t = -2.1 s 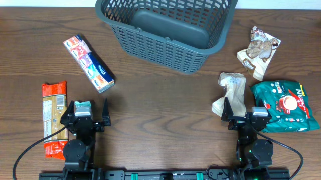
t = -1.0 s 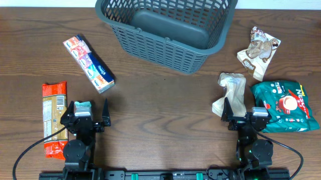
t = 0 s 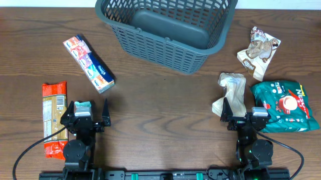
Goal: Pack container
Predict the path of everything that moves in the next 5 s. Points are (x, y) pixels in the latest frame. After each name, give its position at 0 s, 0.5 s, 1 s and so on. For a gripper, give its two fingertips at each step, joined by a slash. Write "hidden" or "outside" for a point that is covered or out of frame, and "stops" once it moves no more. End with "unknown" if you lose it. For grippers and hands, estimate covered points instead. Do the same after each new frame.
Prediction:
left gripper: (72, 102)/(106, 99) (71, 87)/(101, 84) (70, 72)/(95, 69) (69, 27)/(93, 24) (67, 20)/(89, 17) (79, 16)/(100, 16) (95, 14)/(115, 17) (101, 14)/(121, 18) (104, 14)/(123, 19) (107, 17)/(125, 22) (110, 24)/(125, 28)
right gripper: (225, 98)/(261, 100) (223, 80)/(254, 83) (222, 63)/(247, 66) (222, 22)/(242, 31) (207, 21)/(224, 24) (204, 29)/(220, 30) (205, 36)/(220, 36) (205, 39)/(219, 38) (200, 48)/(215, 46) (199, 53)/(213, 50) (202, 52)/(214, 49)

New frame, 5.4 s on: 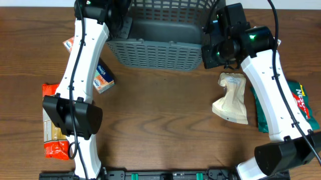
plain beige pouch: (231, 98) (231, 98) (231, 98) (231, 98) (231, 98) (231, 98) (231, 98) (232, 98) (233, 97) (236, 96) (255, 48)
left gripper: (111, 29)/(125, 33) (115, 31)/(130, 36) (118, 34)/(134, 39) (117, 29)/(135, 34) (107, 26)/(130, 32) (83, 48)/(106, 49) (89, 76)/(112, 78) (92, 86)/(115, 88) stops
right gripper: (205, 51)/(215, 48) (205, 50)/(215, 48) (206, 50)/(216, 48) (205, 49)/(219, 46) (209, 53)/(231, 50) (269, 59)/(290, 65) (250, 73)/(271, 79) (227, 92)/(248, 96) (224, 91)/(242, 95) (229, 90)/(237, 92) (252, 48)/(261, 51)

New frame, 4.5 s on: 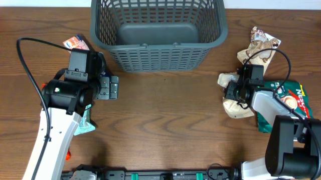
grey plastic basket: (159, 31) (159, 31) (159, 31) (159, 31) (156, 32) (153, 33) stops
plain beige pouch: (236, 96) (255, 48) (218, 21) (163, 25) (162, 39) (161, 51) stops
right gripper: (229, 90)/(237, 92) (252, 48)/(261, 51) (217, 22)/(225, 16) (159, 27)/(167, 21) (158, 37)/(167, 33) (166, 38)/(178, 36) (209, 11)/(229, 14) (262, 15)/(281, 26) (244, 38)/(265, 50) (245, 36)/(266, 49) (249, 41)/(262, 49)

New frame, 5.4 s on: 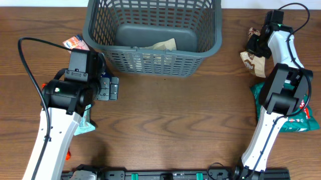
brown and cream printed snack bag: (256, 52) (226, 40) (197, 29) (178, 32) (171, 39) stops
green Nescafe bag: (284, 107) (284, 107) (284, 107) (284, 107) (284, 107) (284, 107) (284, 107) (284, 107) (284, 107) (287, 102) (288, 98)
right gripper: (252, 46)/(260, 50) (222, 37)/(230, 37) (192, 29)/(200, 24) (176, 29)/(184, 17) (207, 27)/(221, 19) (263, 49)/(284, 53) (264, 87)/(286, 90) (256, 105)/(279, 107) (258, 100)/(280, 103) (268, 95)/(282, 97) (270, 91)/(281, 93)

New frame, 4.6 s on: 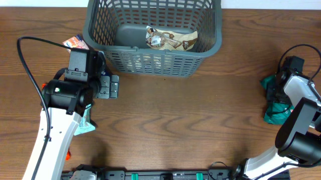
green Nescafe bag: (288, 101) (288, 97) (279, 57) (235, 21) (169, 27) (165, 32) (166, 35) (167, 39) stops
left gripper: (92, 85)/(115, 87) (92, 85)/(115, 87) (92, 85)/(115, 87) (92, 87)/(115, 89) (92, 87)/(115, 89) (90, 87)/(113, 88) (77, 85)/(99, 84) (64, 84)/(86, 80) (56, 78)/(76, 71) (76, 113)/(97, 106) (79, 115)/(101, 109)
right gripper: (271, 94)/(282, 96) (269, 90)/(280, 93) (269, 57)/(280, 59) (233, 28)/(242, 22) (167, 30)/(177, 25) (173, 31)/(184, 27) (223, 28)/(239, 28) (273, 25)/(295, 28) (260, 39)/(282, 40) (253, 37)/(275, 39) (252, 36)/(274, 38)

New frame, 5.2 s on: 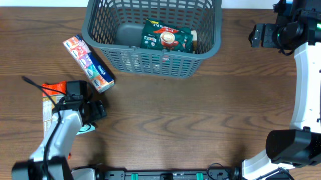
small light teal packet: (84, 118) (88, 117) (79, 93) (74, 55) (111, 20) (153, 31) (162, 40) (166, 40) stops
left gripper: (80, 116)/(102, 111) (85, 116)/(95, 111) (74, 94)/(86, 89) (68, 59)/(81, 56) (106, 26)/(118, 23) (147, 34)/(163, 19) (131, 39)/(151, 15) (57, 61)/(79, 54) (40, 82)/(63, 79) (42, 100)/(64, 97) (44, 109)/(67, 106)

